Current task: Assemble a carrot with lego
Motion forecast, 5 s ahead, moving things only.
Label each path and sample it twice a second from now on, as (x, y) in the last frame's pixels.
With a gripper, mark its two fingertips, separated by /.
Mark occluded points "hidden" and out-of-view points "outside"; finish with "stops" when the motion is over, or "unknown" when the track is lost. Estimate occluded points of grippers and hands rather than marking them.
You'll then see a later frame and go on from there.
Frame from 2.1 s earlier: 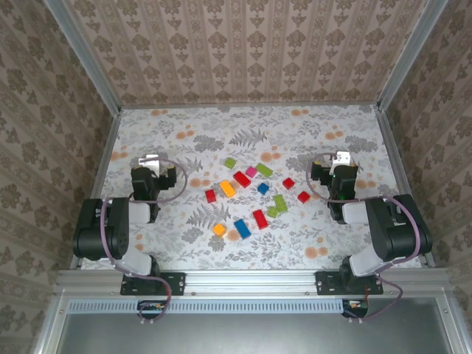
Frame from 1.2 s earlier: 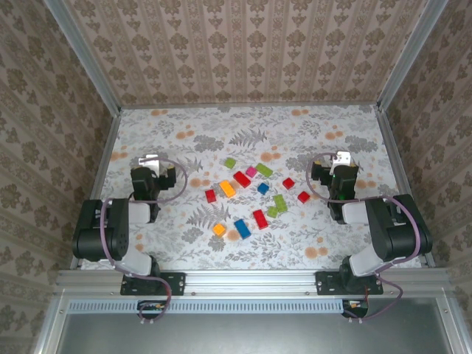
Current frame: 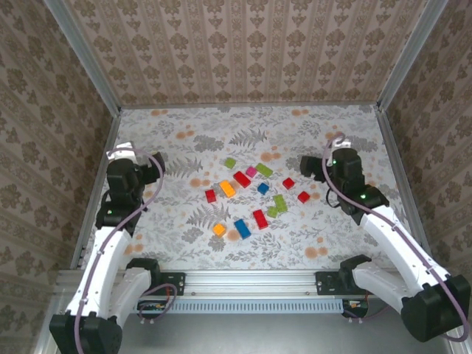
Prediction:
robot's left gripper: (124, 163)/(153, 155) (126, 173)/(152, 162) (134, 178)/(159, 166) (134, 181)/(158, 169) (136, 182)/(160, 170) stops
robot's right gripper: (307, 158)/(332, 161) (262, 207)/(283, 197) (244, 222)/(260, 210) (239, 228)/(252, 218) (237, 231)/(248, 223) (236, 232)/(247, 224) (237, 232)/(247, 225) (238, 232)/(246, 226) (239, 229)/(246, 224) (220, 227)/(227, 221) (217, 229)/(223, 223)

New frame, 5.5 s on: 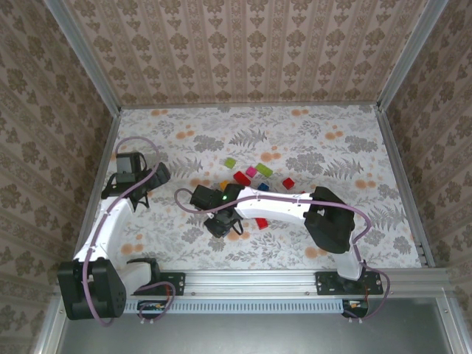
robot's right gripper: (217, 230)/(223, 224) (215, 230)/(221, 224) (215, 230)/(221, 224) (216, 230)/(221, 225) (217, 231)/(223, 225) (220, 230)/(226, 224) (231, 224)/(237, 219) (234, 228)/(240, 222) (230, 230)/(243, 219) (249, 210)/(263, 202) (253, 218)/(266, 210)

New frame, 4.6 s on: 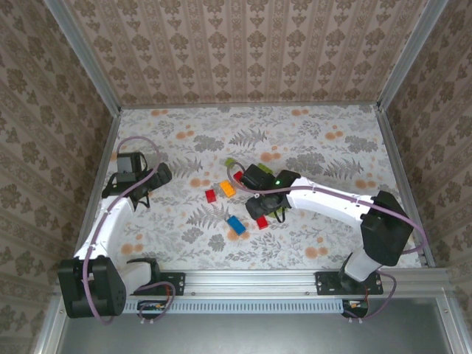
long red brick: (260, 219) (260, 219) (258, 216) (256, 212) (250, 214) (242, 220) (238, 223) stops
robot's right gripper: (254, 211)/(268, 203) (253, 218)/(265, 211) (254, 220)/(263, 214) (256, 216)/(263, 212) (238, 213)/(245, 207) (235, 223)/(241, 217) (232, 222)/(239, 217) stops

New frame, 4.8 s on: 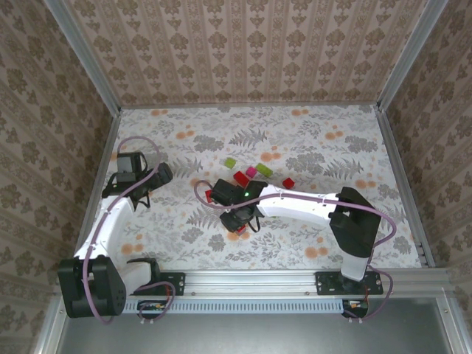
robot's right gripper: (232, 226)/(238, 221) (231, 224)/(237, 219) (234, 227)/(240, 220) (234, 232)/(244, 219) (245, 212)/(259, 198) (276, 206)/(291, 199) (274, 205)/(287, 199) (269, 210)/(283, 203) (262, 217)/(275, 208) (264, 216)/(275, 208) (262, 213)/(275, 204)

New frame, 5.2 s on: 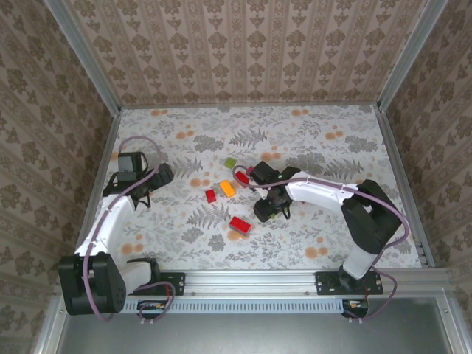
robot's right gripper: (263, 216)/(275, 207) (264, 217)/(275, 208) (264, 214)/(272, 210) (264, 213)/(273, 210) (262, 213)/(274, 209) (262, 216)/(273, 211) (262, 215)/(272, 211) (263, 215)/(271, 212) (252, 211)/(258, 206) (245, 218)/(250, 212) (240, 226)/(245, 219)

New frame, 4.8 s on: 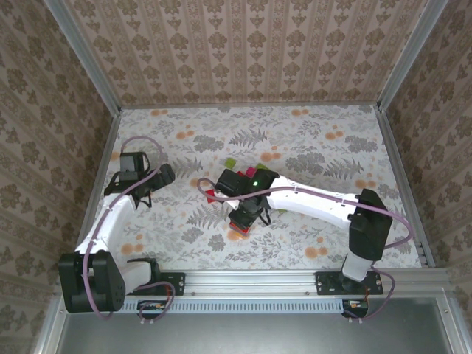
robot's right gripper: (240, 223)/(245, 216) (239, 226)/(244, 220) (238, 226)/(242, 220) (237, 226)/(241, 219) (237, 226)/(241, 220) (235, 228)/(242, 218) (235, 222)/(247, 206) (271, 200)/(288, 192) (273, 205)/(289, 198) (275, 206)/(287, 201) (277, 205)/(285, 202)

